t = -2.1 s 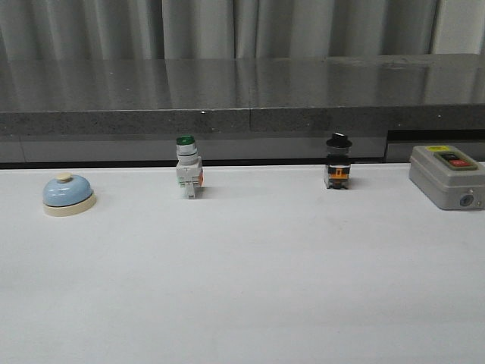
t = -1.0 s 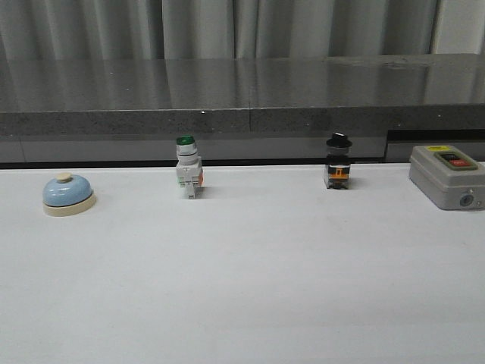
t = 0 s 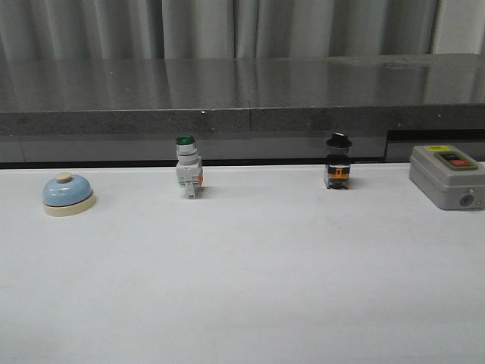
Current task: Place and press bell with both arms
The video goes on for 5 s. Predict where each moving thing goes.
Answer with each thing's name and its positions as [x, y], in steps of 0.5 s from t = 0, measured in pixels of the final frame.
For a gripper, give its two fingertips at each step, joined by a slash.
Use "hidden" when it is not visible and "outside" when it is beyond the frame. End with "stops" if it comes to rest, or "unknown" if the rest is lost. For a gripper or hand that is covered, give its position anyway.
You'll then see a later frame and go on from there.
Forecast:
blue bell with cream base: [69, 195] [69, 195] [69, 195] [69, 195] [69, 195] [68, 190] [64, 178] [64, 151] [105, 93] [227, 146] [253, 228]
robot's left gripper: outside outside outside/[13, 76] [26, 130]/[77, 126] [45, 174]/[93, 171] [50, 200]/[97, 197] [57, 199]/[91, 197] [43, 145]/[78, 142] [96, 91]/[132, 89] [225, 152]/[261, 159] [243, 226]/[278, 238]

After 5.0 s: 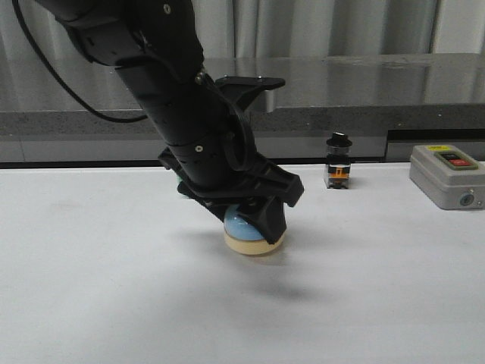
robot's left gripper: [243, 226]/[278, 238] [242, 237]/[279, 251] [239, 222]/[294, 240] [218, 114]/[277, 116] [47, 51]/[105, 38] outside outside stops

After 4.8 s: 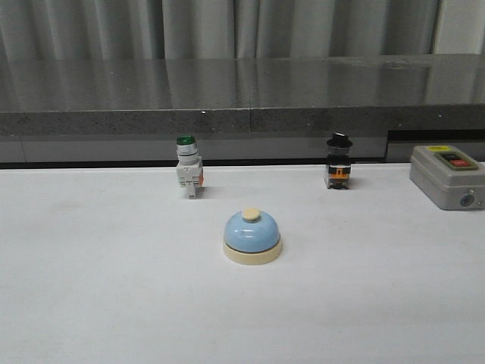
robot's right gripper: outside outside outside outside outside outside outside outside outside outside [334, 159]/[334, 159]

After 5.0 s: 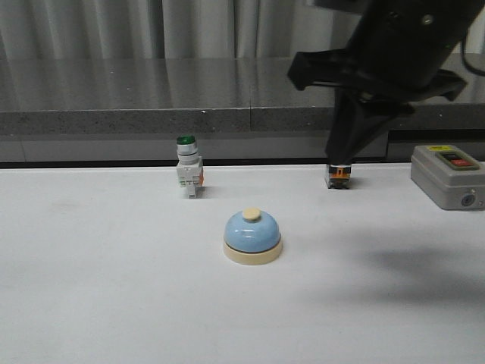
robot's right gripper: [334, 159]/[334, 159] [258, 180]/[258, 180] [256, 198]/[256, 198] [257, 214]/[257, 214] [257, 206]/[257, 206] [310, 96]/[310, 96] outside outside stops

